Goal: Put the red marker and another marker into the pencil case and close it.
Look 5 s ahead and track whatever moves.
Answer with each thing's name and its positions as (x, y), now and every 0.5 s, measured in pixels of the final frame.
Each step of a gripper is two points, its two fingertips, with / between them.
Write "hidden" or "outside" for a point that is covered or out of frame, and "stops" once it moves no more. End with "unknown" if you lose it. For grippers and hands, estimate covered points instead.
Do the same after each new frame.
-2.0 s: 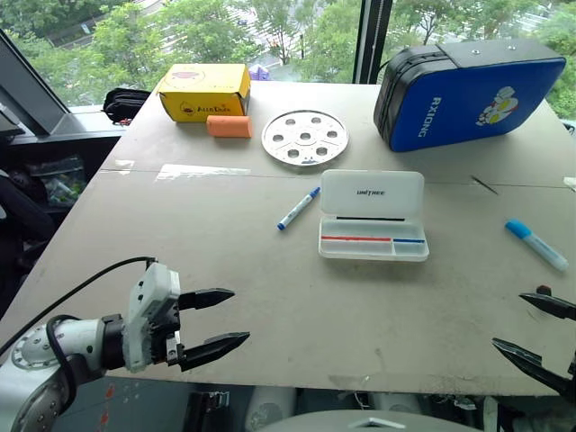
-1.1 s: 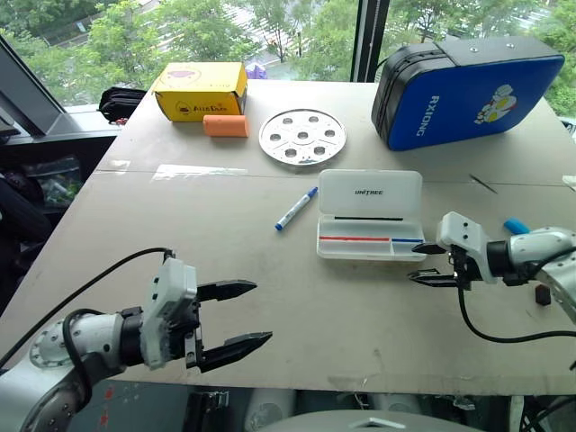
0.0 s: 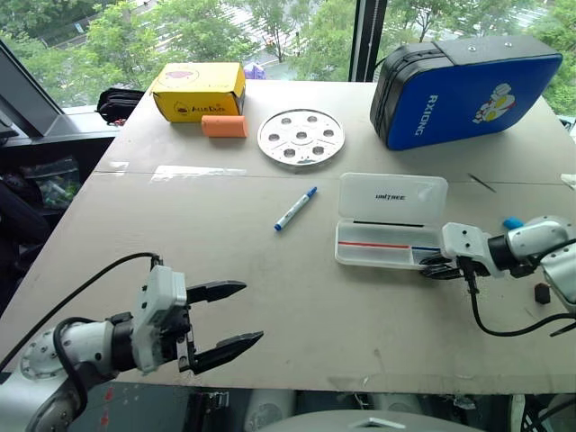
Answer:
white marker with dark blue cap: (298, 209) (298, 209) (298, 209) (298, 209) (298, 209) (298, 209) (298, 209) (299, 208) (303, 217) (372, 227) (389, 232)
left gripper: (247, 285)/(264, 333) (260, 260)/(278, 300) (275, 237)/(294, 269) (284, 226)/(303, 257) (278, 247)/(294, 286) (274, 242)/(292, 279) (272, 221)/(295, 245) (288, 209)/(305, 223) (290, 218)/(298, 227) (357, 223)/(361, 233) (367, 229)/(371, 247)
right gripper: (419, 262)/(419, 272) (425, 240)/(418, 269) (430, 226)/(415, 261) (431, 209)/(415, 231) (403, 247)/(402, 252) (408, 251)/(407, 256) (414, 249)/(407, 265) (428, 255)/(408, 304) (448, 262)/(416, 311) (478, 274)/(439, 318) (497, 266)/(463, 301)

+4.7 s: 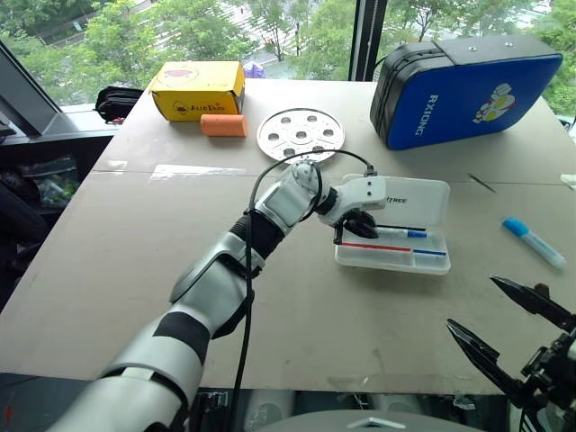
light blue highlighter: (536, 245) (537, 244) (538, 243) (508, 242) (434, 240) (387, 250) (380, 255) stops
small black and red eraser: (543, 294) (543, 294) (543, 294) (543, 294) (543, 294) hidden (543, 294) (543, 294) (543, 294) (541, 293) (528, 289)
left gripper: (375, 225)/(378, 237) (361, 232)/(366, 254) (348, 240)/(354, 271) (327, 251)/(335, 287) (295, 270)/(303, 303) (280, 274)/(289, 309) (287, 273)/(296, 308) (306, 275)/(313, 312) (320, 277)/(324, 317) stops
right gripper: (490, 277)/(447, 320) (501, 258)/(473, 288) (513, 238)/(499, 256) (492, 227)/(487, 239) (421, 228)/(417, 245) (373, 239)/(369, 254) (375, 236)/(370, 265) (459, 254)/(442, 288) (536, 273)/(517, 299) (530, 270)/(525, 291) (521, 264)/(509, 282)

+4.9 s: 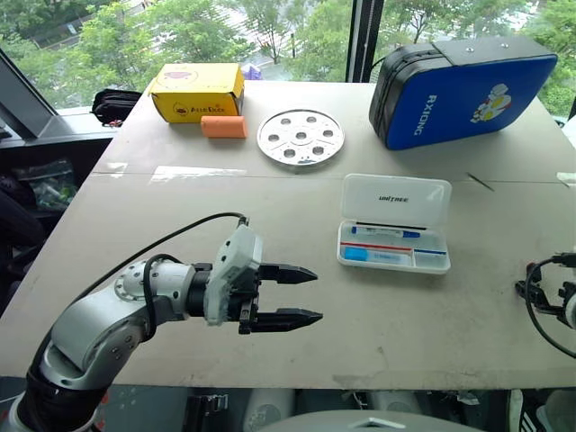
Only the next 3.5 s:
translucent white pencil case: (396, 225) (396, 225) (396, 225) (396, 225) (396, 225) (396, 225) (395, 236) (394, 254)
small black and red eraser: (535, 292) (500, 277) (465, 262) (441, 256) (435, 259) (429, 262) hidden hidden
left gripper: (318, 277)/(323, 316) (317, 275)/(322, 315) (316, 272)/(322, 314) (313, 274)/(318, 316) (310, 273)/(317, 315) (307, 271)/(316, 313) (304, 267)/(316, 306) (300, 264)/(315, 299)
right gripper: (528, 266)/(516, 284) (493, 258)/(484, 273) (458, 250)/(452, 262) (437, 241)/(434, 250) (446, 203)/(443, 210) (455, 165)/(453, 169) (435, 194)/(434, 198) (418, 245)/(417, 250)

